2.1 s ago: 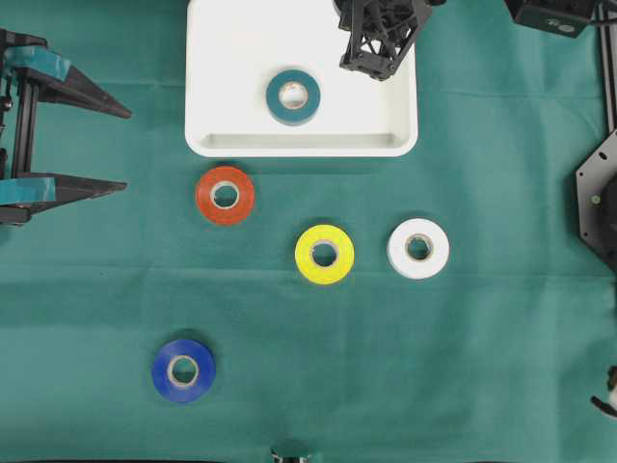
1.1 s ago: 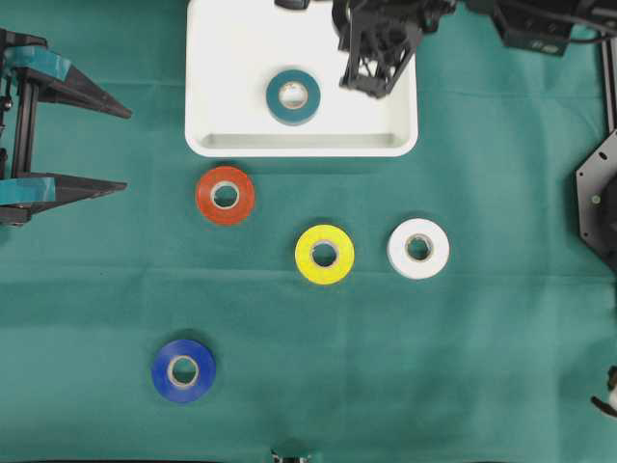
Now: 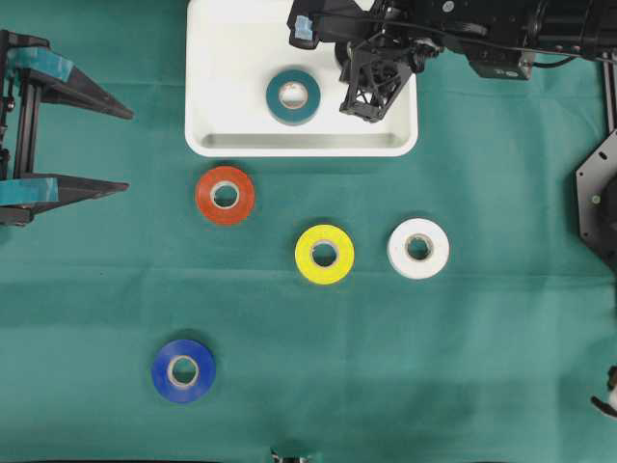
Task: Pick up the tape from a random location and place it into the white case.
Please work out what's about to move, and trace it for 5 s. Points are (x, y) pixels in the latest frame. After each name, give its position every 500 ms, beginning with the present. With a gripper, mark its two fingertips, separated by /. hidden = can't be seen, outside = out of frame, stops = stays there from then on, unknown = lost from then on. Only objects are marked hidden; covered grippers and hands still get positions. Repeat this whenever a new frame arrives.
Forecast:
black tape roll: (362, 54) (361, 71) (361, 71) (361, 71) (361, 71) (361, 71) hidden (361, 71) stops
robot's left gripper: (133, 110)/(125, 195) (133, 110)/(125, 196) (134, 110)/(126, 195) (134, 110)/(126, 195) (133, 109)/(125, 195) (133, 109)/(124, 195) (132, 109)/(123, 195) (126, 105)/(118, 193) (123, 104)/(114, 192) (122, 104)/(114, 192) (121, 186)/(91, 274)
robot's right gripper: (344, 79)/(354, 58) (338, 93)/(360, 43) (352, 55)/outside (370, 21)/outside (369, 21)/outside (329, 139)/(345, 68) (340, 165)/(352, 95) (417, 167)/(424, 94) (421, 167)/(427, 100) stops

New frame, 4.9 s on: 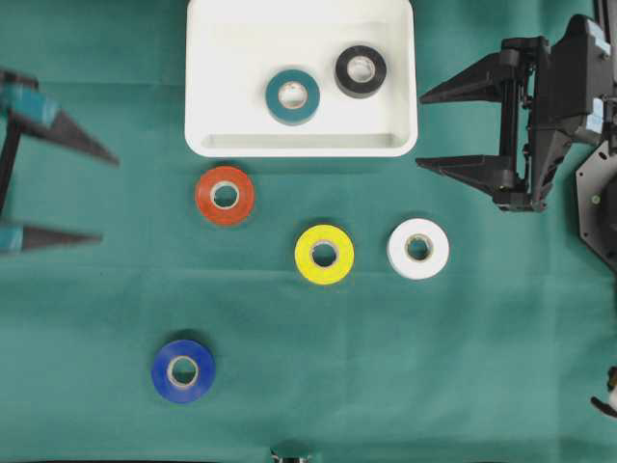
robot's left gripper: (122, 157)/(99, 245) (100, 262)/(50, 346) (98, 268)/(47, 351) (120, 279)/(70, 362) (175, 308)/(126, 394) (179, 308)/(131, 389) (191, 314)/(145, 389) (196, 314)/(151, 388) (196, 314)/(151, 388) (201, 315)/(156, 387) (208, 315)/(170, 378)

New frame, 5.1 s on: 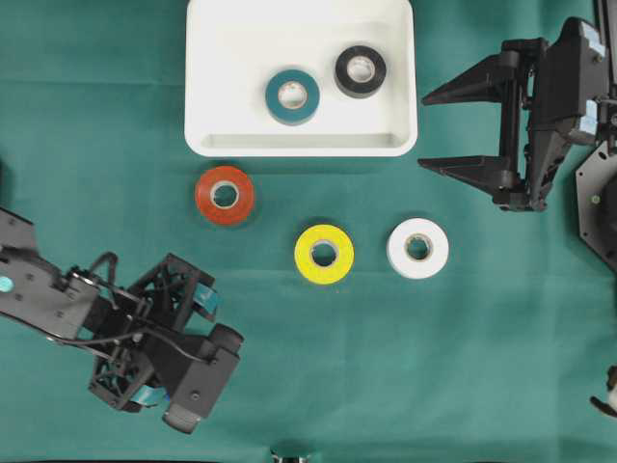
blue tape roll: (183, 370) (183, 370) (183, 370) (183, 370) (185, 368) (181, 371) (174, 378) (159, 389) (147, 395) (143, 395) (139, 394)
robot's left gripper: (211, 315)/(173, 377) (216, 322)/(180, 379) (215, 320)/(180, 376) (217, 322)/(182, 375) (203, 343)/(194, 356) (202, 343)/(194, 356) (188, 348)/(179, 362) (180, 360)/(169, 377) (166, 362)/(153, 382) (157, 359)/(143, 379) (157, 359)/(143, 378)

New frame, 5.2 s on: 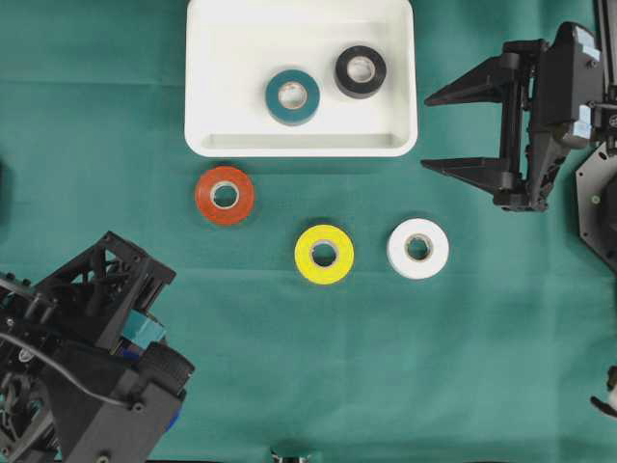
blue tape roll: (138, 394) (178, 279) (226, 142) (223, 86) (222, 45) (227, 57) (232, 69) (236, 76) (237, 80) (238, 90) (237, 93)
robot's left gripper: (157, 358)/(143, 378) (196, 267)/(187, 287) (226, 106)/(225, 126) (212, 4)/(216, 22) (211, 3)/(215, 21) (215, 1)/(219, 19) (224, 18)/(228, 34) (230, 53)/(234, 67) (229, 49)/(233, 63) (220, 28)/(238, 87) (214, 24)/(231, 85)

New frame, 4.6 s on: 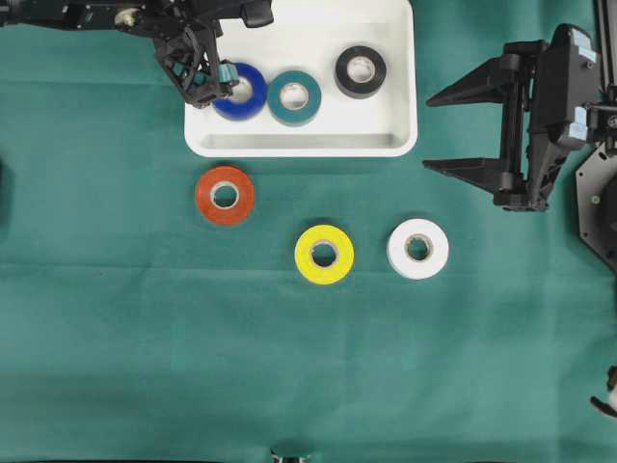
robot's left gripper: (219, 28)/(237, 87) (217, 14)/(232, 78) outside/(246, 32) outside/(236, 29) outside/(247, 77) (260, 103)/(257, 186) (248, 89)/(248, 171) (235, 82)/(234, 167) (178, 62)/(177, 156) (151, 74)/(149, 165) (138, 92)/(136, 177)
robot's right gripper: (428, 168)/(435, 102) (428, 168)/(435, 102) (428, 168)/(435, 102) (428, 168)/(435, 102) (428, 168)/(435, 102) (430, 168)/(437, 103) (430, 168)/(437, 102) (448, 159)/(455, 89) (461, 152)/(466, 80) (461, 160)/(464, 86) (460, 168)/(462, 96)

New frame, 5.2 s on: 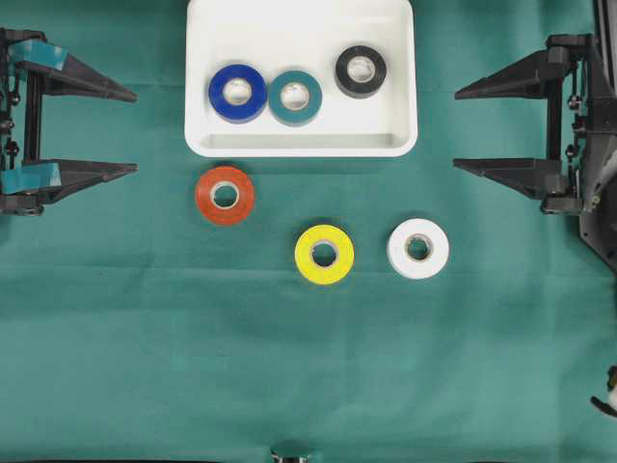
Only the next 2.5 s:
robot's right gripper: (460, 169)/(462, 96) (460, 168)/(461, 96) (460, 169)/(461, 97) (451, 171)/(453, 100) (432, 171)/(434, 99) (432, 170)/(434, 98)

